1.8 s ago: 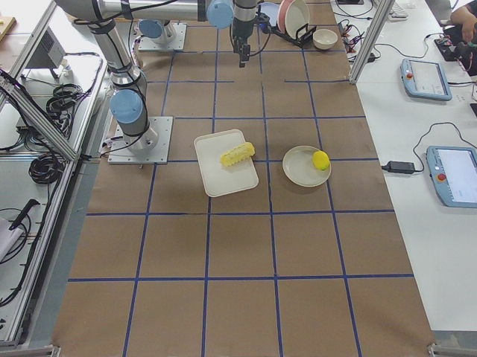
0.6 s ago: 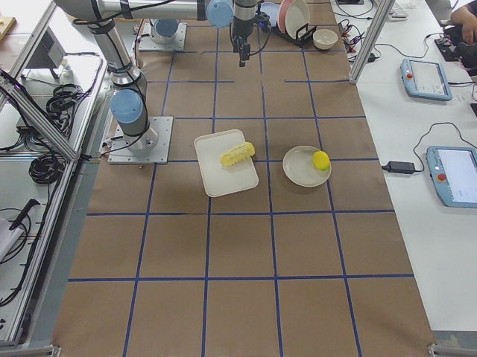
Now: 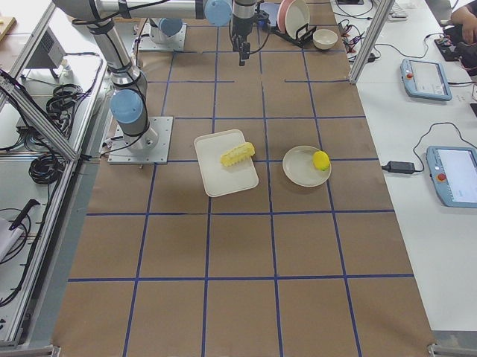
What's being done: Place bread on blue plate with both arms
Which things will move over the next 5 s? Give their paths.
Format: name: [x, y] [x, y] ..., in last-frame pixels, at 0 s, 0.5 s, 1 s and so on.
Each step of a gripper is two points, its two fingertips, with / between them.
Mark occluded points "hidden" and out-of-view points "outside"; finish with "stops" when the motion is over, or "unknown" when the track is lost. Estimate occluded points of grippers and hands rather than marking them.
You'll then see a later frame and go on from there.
yellow bread loaf: [237, 154] [237, 154] [237, 154] [237, 154] [237, 153] [238, 152] [236, 133] [234, 97] [233, 71] [232, 66] [237, 65]
blue plate: [268, 14] [268, 14] [268, 14] [267, 13] [264, 8] [260, 3] [251, 5] [247, 19] [256, 40] [261, 58] [260, 67]
left gripper: [242, 65]/[241, 60] [240, 88]/[238, 82] [237, 111]/[235, 104] [236, 130]/[233, 123] [239, 140]/[236, 133] [242, 150]/[239, 143] [242, 136]/[240, 129] [239, 100]/[238, 93] [238, 75]/[237, 68] [237, 70]/[236, 63] [242, 69]/[241, 62]
right gripper: outside outside outside [270, 8]/[272, 5] outside outside outside outside [257, 27]/[257, 24] [261, 46]/[262, 42] [263, 48]/[264, 44]

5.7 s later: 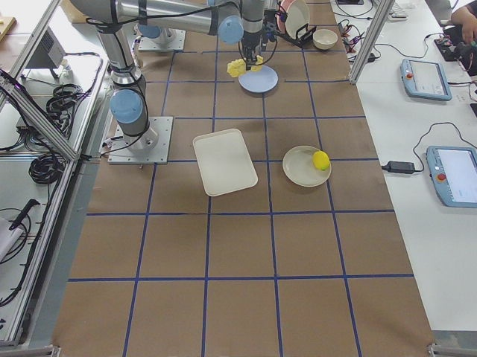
yellow bread loaf: [245, 65] [257, 72] [265, 77] stops
left gripper: [250, 69]/[248, 62] [262, 76]/[260, 69] [270, 78]/[268, 72] [271, 72]/[269, 66] [266, 68]/[263, 62] [252, 68]/[250, 62] [245, 68]/[243, 62] stops
right gripper: [265, 49]/[265, 45] [259, 33]/[259, 28] [255, 22]/[255, 18] outside outside outside outside outside outside outside outside

